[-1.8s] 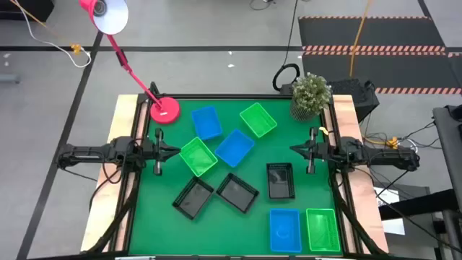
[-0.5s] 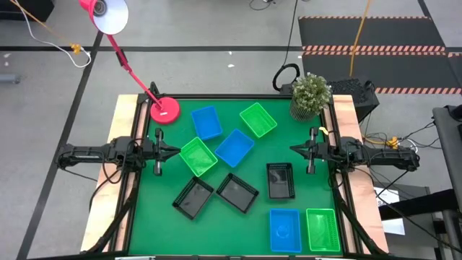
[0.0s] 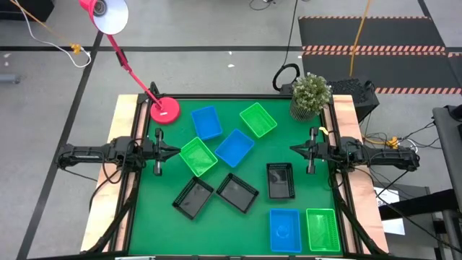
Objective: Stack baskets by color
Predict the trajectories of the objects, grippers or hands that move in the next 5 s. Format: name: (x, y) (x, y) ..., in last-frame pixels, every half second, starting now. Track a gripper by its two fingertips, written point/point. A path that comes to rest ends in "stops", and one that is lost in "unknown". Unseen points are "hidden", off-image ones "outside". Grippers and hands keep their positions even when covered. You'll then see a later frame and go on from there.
robot's left gripper: (181, 151)/(181, 152) (181, 151)/(181, 152) (181, 151)/(181, 152) (181, 151)/(181, 152) (181, 151)/(181, 152) (181, 151)/(181, 152) (181, 150)/(181, 152) (181, 150)/(181, 152) (180, 149)/(180, 151) (178, 147)/(178, 148) (170, 128)/(170, 130)
robot's right gripper: (289, 149)/(289, 149) (289, 149)/(289, 149) (289, 149)/(289, 149) (289, 147)/(289, 147) (289, 147)/(289, 147) (290, 146)/(290, 146) (296, 139)/(296, 139) (302, 125)/(302, 125) (305, 110)/(305, 110) (300, 104)/(300, 104) (295, 108)/(295, 108)

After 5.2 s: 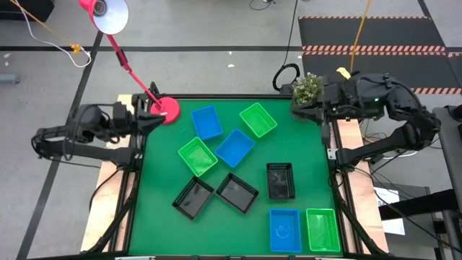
green plastic basket: (258, 120) (258, 120) (258, 120) (258, 120) (258, 120) (258, 120) (258, 120) (260, 120) (267, 123) (271, 129) (273, 138)
robot's left gripper: (169, 116)/(169, 118) (190, 106)/(190, 108) (216, 114)/(216, 116) (206, 129)/(206, 130) (199, 129)/(200, 130) (198, 118)/(199, 119) (195, 105)/(196, 106) (190, 102)/(191, 103) (190, 102)/(191, 103) (192, 105)/(193, 106) (213, 116)/(218, 119)
robot's right gripper: (292, 111)/(292, 111) (285, 119)/(285, 119) (272, 113)/(272, 113) (250, 107)/(250, 107) (260, 102)/(261, 102) (262, 109)/(265, 107) (263, 111)/(268, 109) (265, 112)/(266, 111) (271, 113)/(272, 113) (288, 126)/(288, 126) (289, 135)/(289, 135)

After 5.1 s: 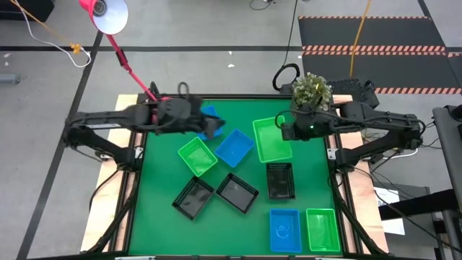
green plastic basket: (273, 139) (265, 133) (261, 127) (258, 131) (257, 143) (260, 152) (263, 157) (267, 159) (283, 163) (310, 170) (319, 198)
robot's left gripper: (223, 119)/(229, 122) (242, 135)/(249, 133) (247, 134)/(252, 132) (249, 134)/(249, 134) (245, 148)/(246, 148) (252, 161)/(252, 160) (253, 160)/(254, 160) (254, 162)/(255, 162) (260, 163)/(265, 163) (257, 157)/(264, 157) (257, 156)/(264, 156)
robot's right gripper: (284, 133)/(284, 133) (278, 126)/(278, 126) (273, 120)/(273, 120) (271, 125)/(273, 124) (279, 143)/(282, 133) (262, 132)/(262, 121) (253, 141)/(252, 135) (257, 139)/(257, 138) (270, 140)/(270, 140) (302, 147)/(302, 147) (309, 178)/(309, 178)

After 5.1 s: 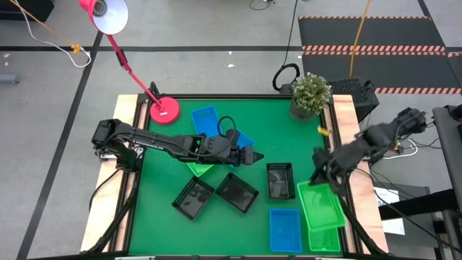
green plastic basket: (320, 205) (323, 227) (326, 230) (325, 230) stops
robot's left gripper: (257, 156)/(264, 156) (257, 158)/(264, 158) (257, 158)/(264, 157) (257, 157)/(264, 158) (257, 157)/(264, 158) (257, 158)/(264, 158) (257, 158)/(264, 159) (256, 157)/(263, 159) (219, 147)/(229, 150) (200, 130)/(209, 134) (194, 156)/(203, 161)
robot's right gripper: (309, 186)/(309, 186) (312, 206)/(312, 206) (317, 211)/(317, 210) (317, 210)/(317, 210) (316, 211)/(315, 211) (317, 212)/(317, 209) (320, 213)/(319, 206) (306, 197)/(305, 191) (287, 161)/(288, 157) (283, 148)/(285, 145) (282, 143)/(285, 140)

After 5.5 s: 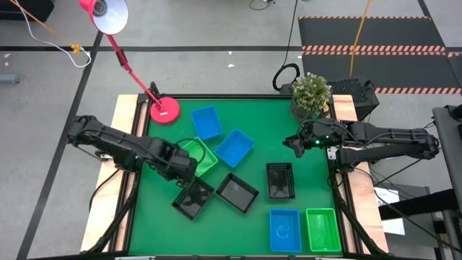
black plastic basket: (193, 198) (193, 198) (193, 198) (193, 198) (193, 198) (193, 199) (192, 203) (206, 178) (220, 152) (231, 138) (236, 139)
robot's left gripper: (173, 179)/(183, 184) (172, 188)/(182, 193) (175, 193)/(184, 198) (173, 196)/(184, 199) (174, 193)/(184, 196) (179, 191)/(185, 194) (183, 199)/(183, 199) (180, 171)/(180, 171) (201, 144)/(202, 144) (223, 138)/(224, 138) (225, 140)/(225, 140)
robot's right gripper: (282, 142)/(285, 139) (282, 140)/(285, 137) (282, 140)/(286, 137) (283, 140)/(286, 137) (283, 140)/(286, 137) (282, 140)/(285, 137) (281, 139)/(284, 136) (273, 125)/(275, 124) (255, 121)/(258, 116) (252, 125)/(255, 117) (247, 127)/(249, 119)

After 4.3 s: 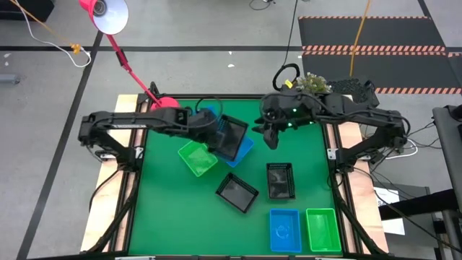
black plastic basket: (228, 137) (235, 139) (236, 140) (235, 141) (241, 144) (248, 148) (264, 158) (277, 163) (279, 172) (283, 180) (281, 181)
robot's left gripper: (217, 136)/(218, 136) (225, 138)/(225, 138) (225, 140)/(225, 140) (225, 141)/(225, 141) (227, 142)/(228, 142) (228, 138)/(236, 139) (220, 128)/(229, 130) (216, 131)/(225, 134) (210, 137)/(219, 142) stops
robot's right gripper: (253, 128)/(255, 122) (249, 129)/(251, 121) (247, 128)/(249, 120) (244, 127)/(245, 123) (247, 128)/(247, 128) (253, 129)/(253, 129) (266, 140)/(266, 140) (279, 142)/(279, 141) (279, 154)/(278, 154) (282, 163)/(282, 163) (281, 164)/(281, 163)

